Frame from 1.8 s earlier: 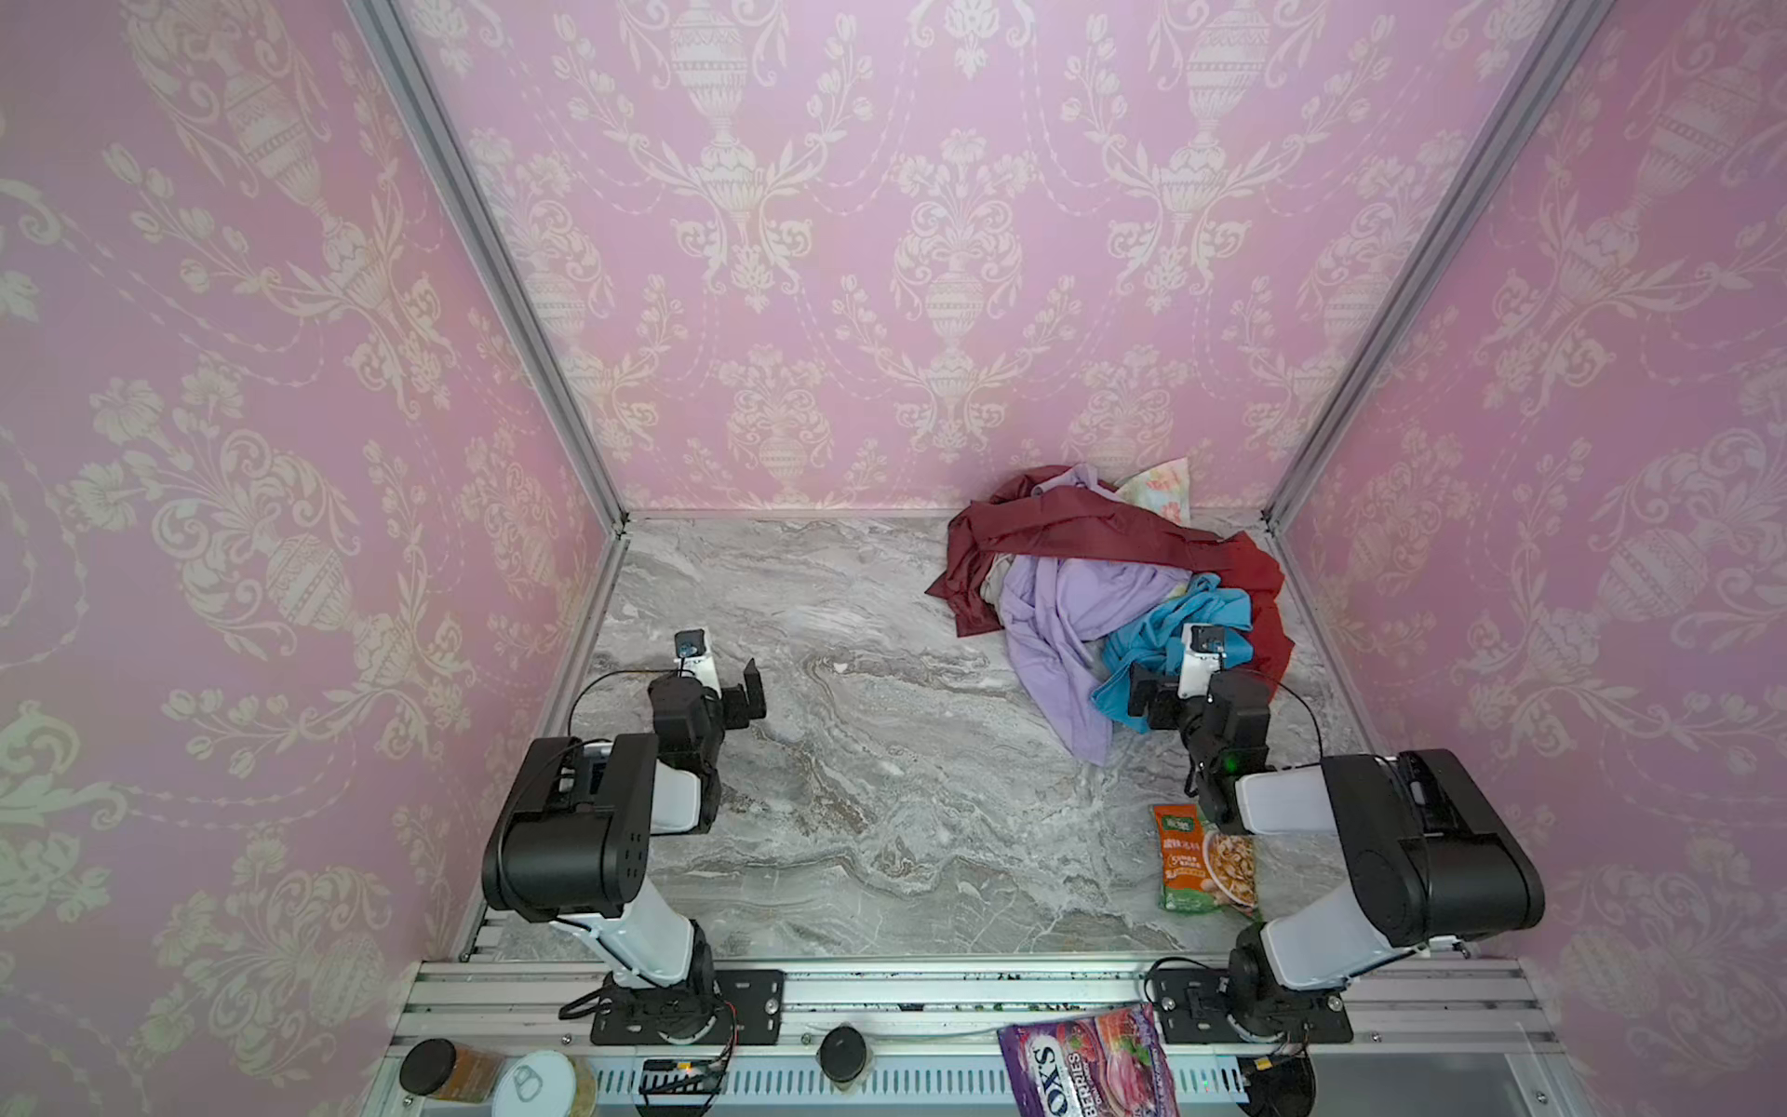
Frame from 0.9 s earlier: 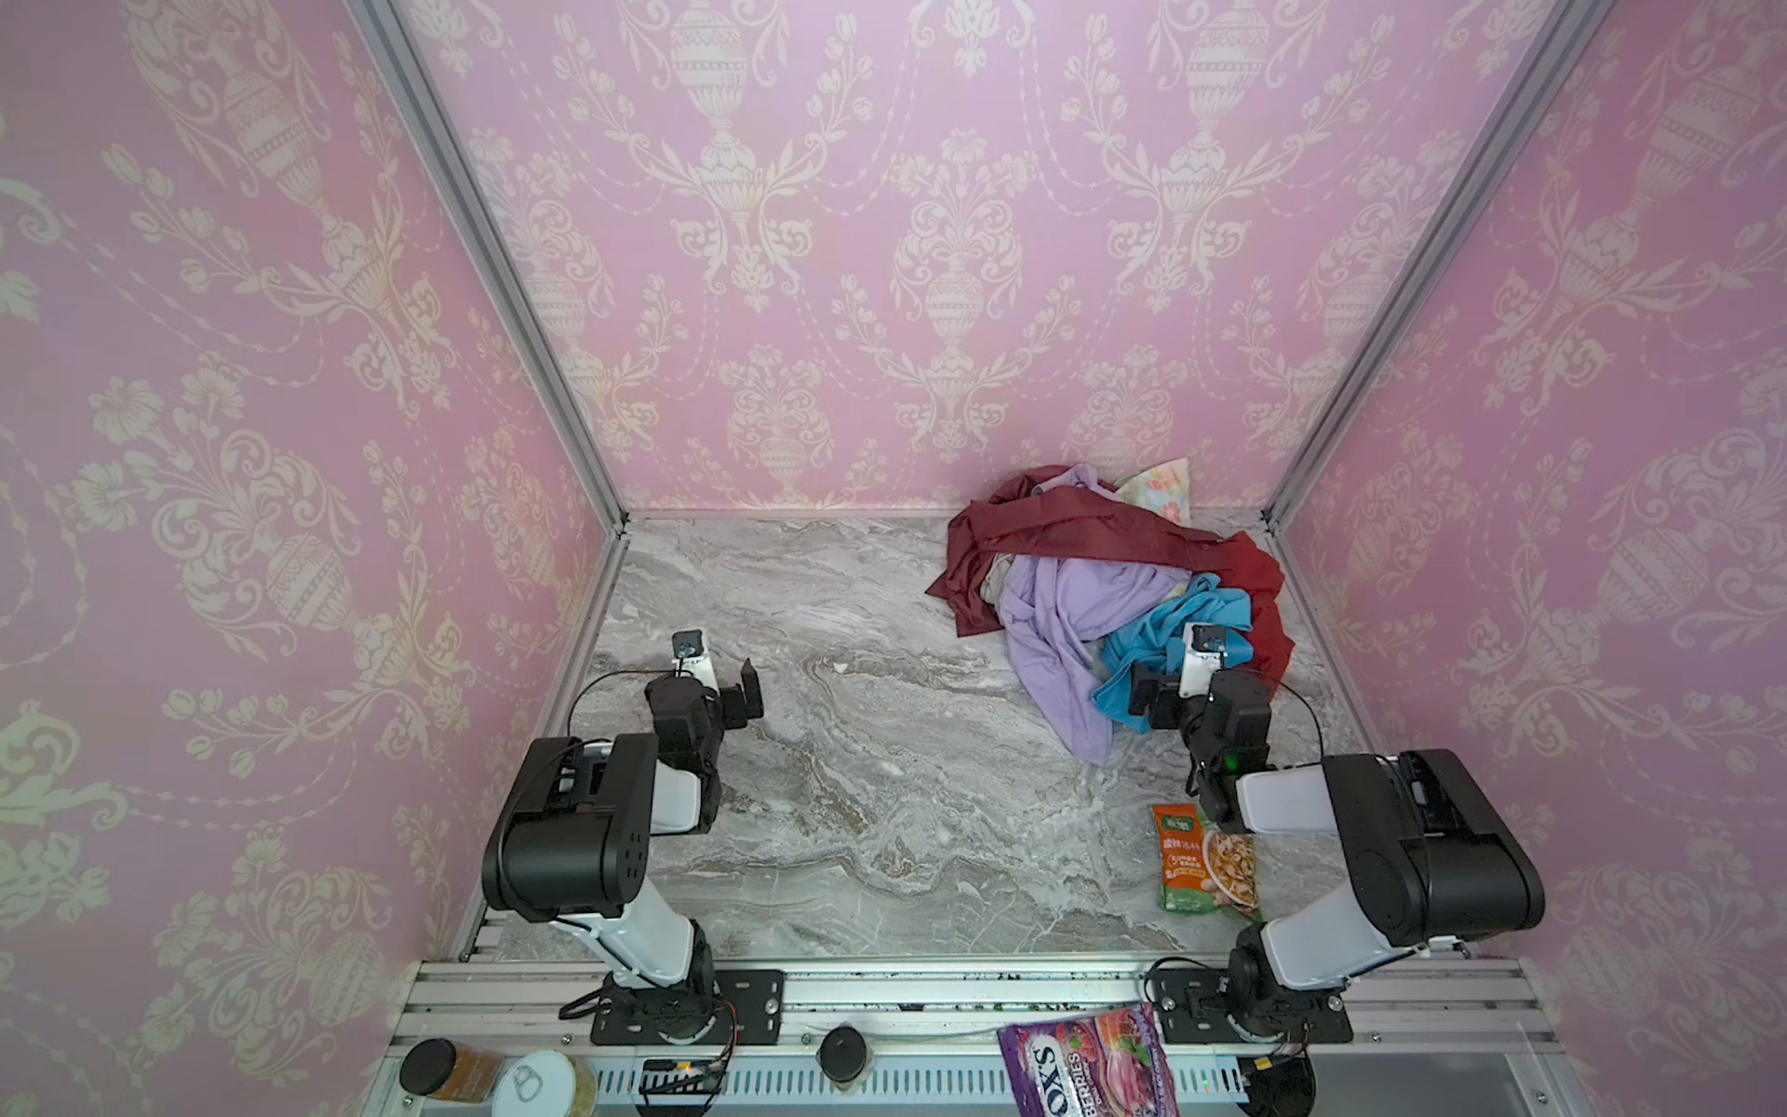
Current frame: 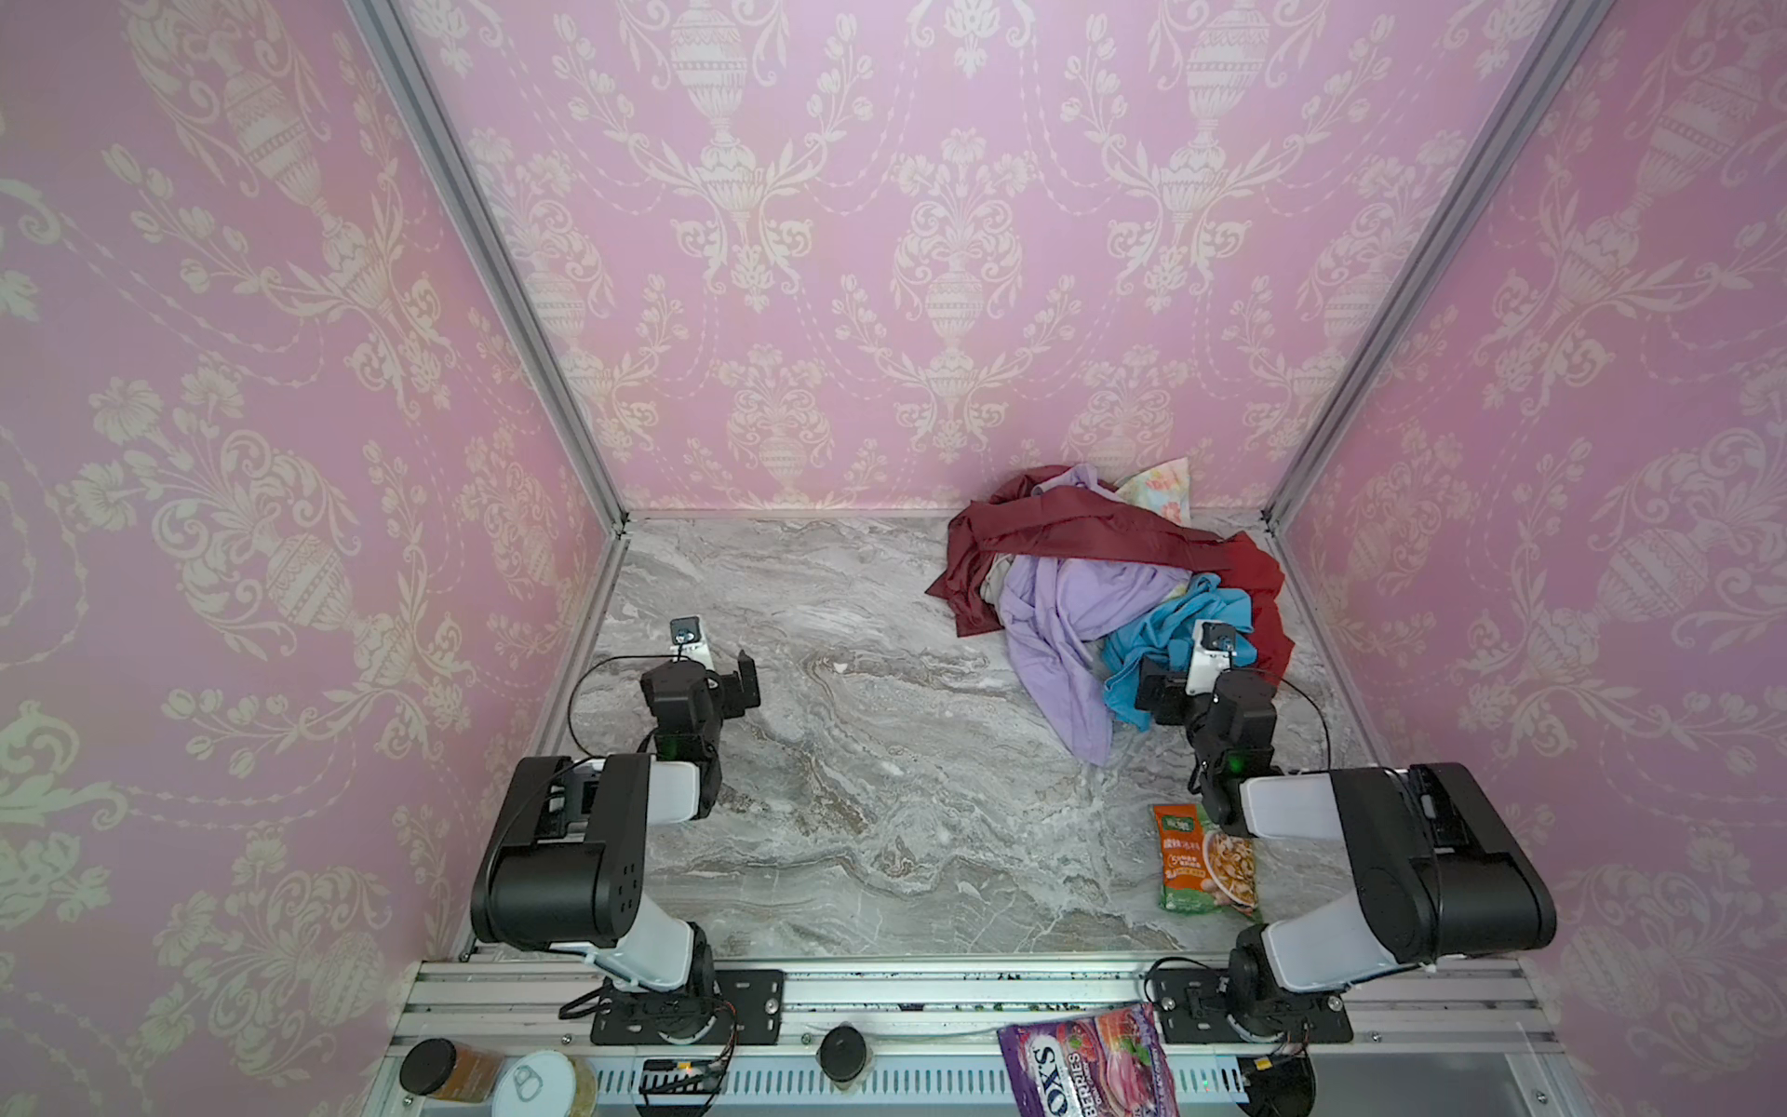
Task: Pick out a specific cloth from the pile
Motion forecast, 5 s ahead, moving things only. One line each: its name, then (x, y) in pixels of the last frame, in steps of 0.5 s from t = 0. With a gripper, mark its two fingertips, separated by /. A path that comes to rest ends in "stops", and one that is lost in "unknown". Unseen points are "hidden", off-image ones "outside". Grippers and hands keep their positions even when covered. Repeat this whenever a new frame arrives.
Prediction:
robot's left gripper: (675, 665)/(743, 656) (666, 597)/(737, 583) (726, 577)/(796, 571) (806, 605)/(870, 613) (840, 623)/(897, 637) (878, 628)/(922, 641) (940, 624)/(975, 634) (968, 612)/(1004, 616) (990, 605)/(1020, 601) (1014, 597)/(1029, 594) (1040, 580)/(1041, 580)
robot's right gripper: (1143, 658)/(1212, 661) (1167, 645)/(1239, 656) (1205, 583)/(1278, 612) (1124, 549)/(1191, 565) (1053, 574)/(1109, 574) (1088, 563)/(1135, 568) (1137, 542)/(1174, 558) (1169, 544)/(1202, 566) (1187, 543)/(1215, 568) stops

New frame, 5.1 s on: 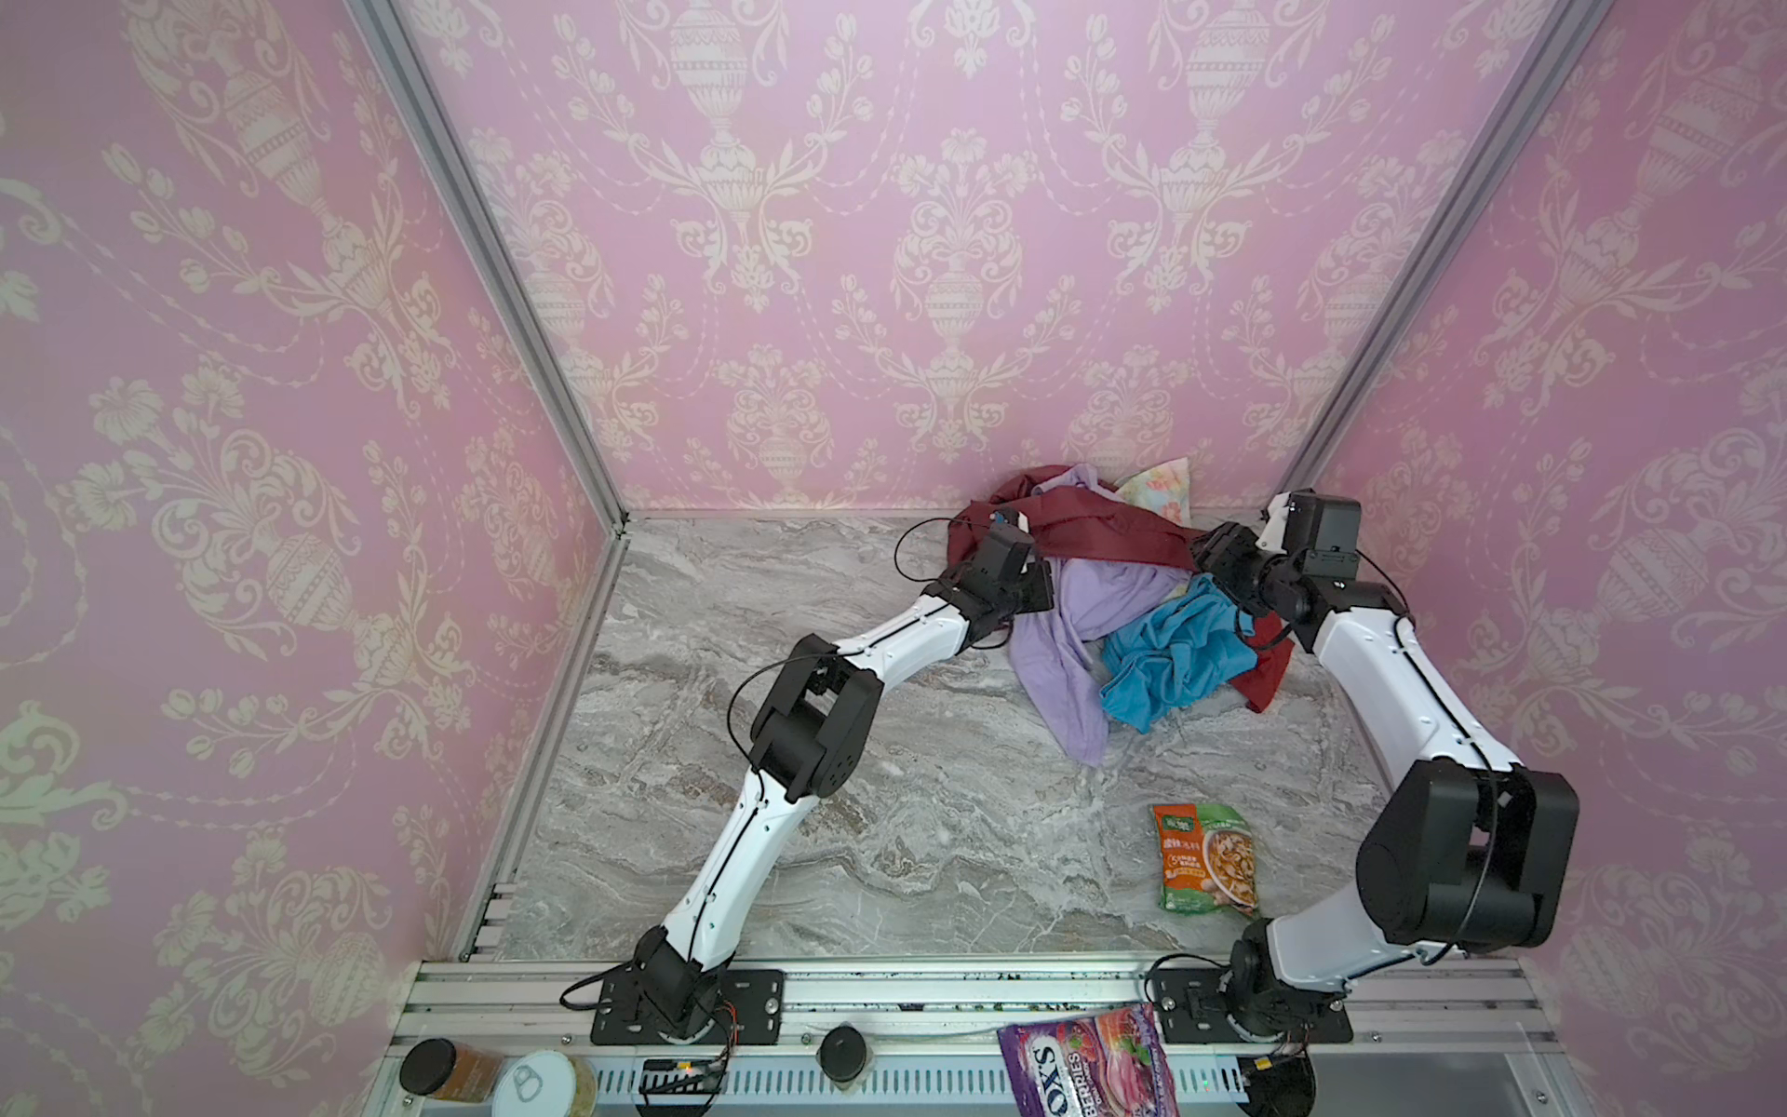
lavender cloth: (1078, 620) (1103, 614) (1130, 570) (1130, 548) (1108, 558) (1072, 586) (975, 573) (855, 611) (773, 635) (732, 641) (722, 654)
maroon cloth: (1069, 536) (1069, 533) (1046, 535) (1033, 540) (1028, 548) (1025, 561) (1034, 572) stops
robot's left gripper: (1045, 581)/(1046, 580) (1108, 516)/(1109, 516) (1147, 440)/(1149, 441) (1162, 410)/(1164, 411) (1153, 405)/(1155, 406) (1122, 371)/(1124, 371) (962, 348)/(963, 349) (778, 355)/(780, 355) (625, 363)/(627, 362) (533, 378)/(535, 377) (594, 426)/(596, 425)
robot's right gripper: (1192, 543)/(1219, 569) (1197, 543)/(1224, 569) (1209, 533)/(1237, 560) (1210, 529)/(1239, 554) (1202, 527)/(1235, 551) (1143, 526)/(1190, 540) (1087, 537)/(1136, 534) (1010, 576)/(1059, 551) (925, 637)/(967, 598) (894, 645)/(935, 602) (894, 637)/(938, 595)

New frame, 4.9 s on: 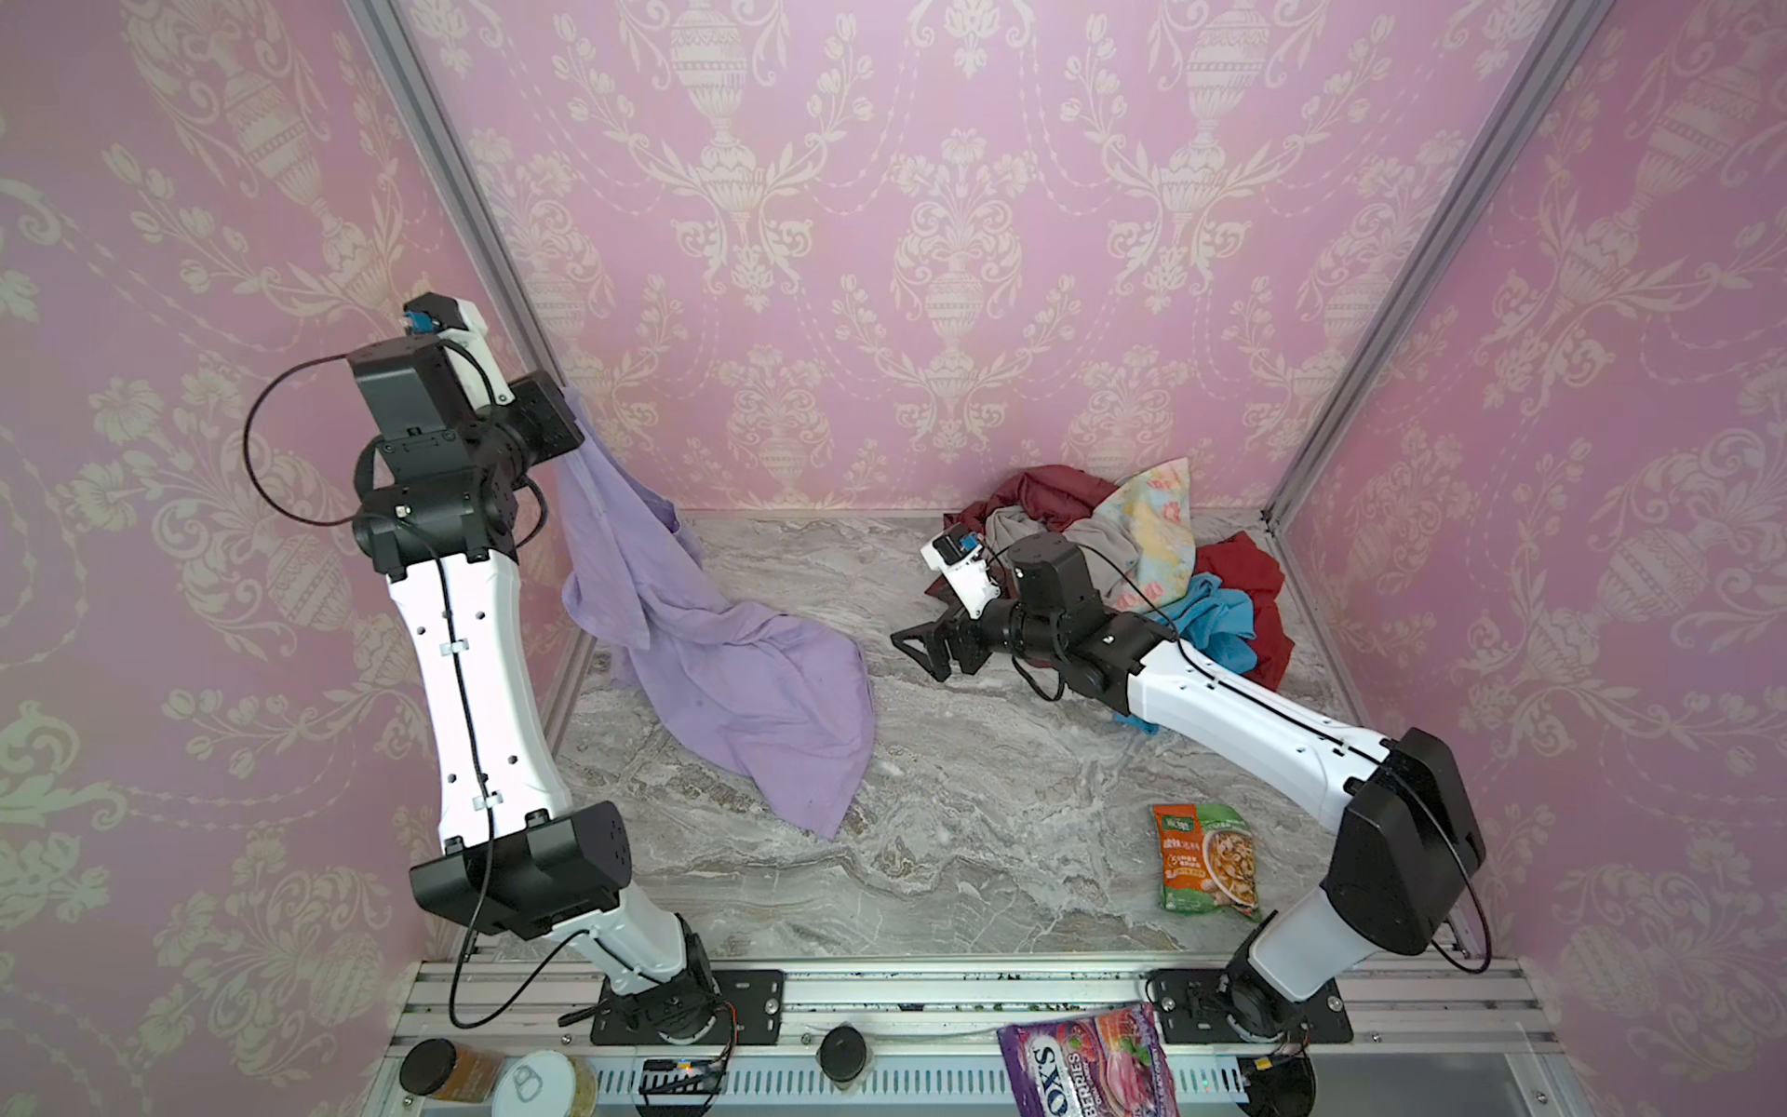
lavender cloth: (715, 648) (750, 678) (777, 707) (779, 707) (779, 707) (779, 708) (778, 712) (766, 715) (727, 715) (701, 715) (701, 712)
robot's left gripper: (557, 394)/(559, 393) (732, 469)/(734, 468) (792, 591)/(794, 590) (711, 614)/(712, 613) (702, 683)/(718, 672) (682, 629)/(752, 606) (751, 687)/(814, 655) (765, 681)/(829, 671) (681, 691)/(748, 696) (675, 645)/(745, 651) (682, 623)/(754, 625)
robot's right gripper: (893, 639)/(936, 596) (912, 648)/(958, 605) (922, 663)/(969, 621) (927, 668)/(974, 627) (928, 671)/(976, 630) (938, 664)/(987, 628) (958, 615)/(1016, 598) (974, 627)/(1033, 612) (973, 631)/(1032, 616) (989, 621)/(1050, 600) (1109, 622)/(1185, 611)

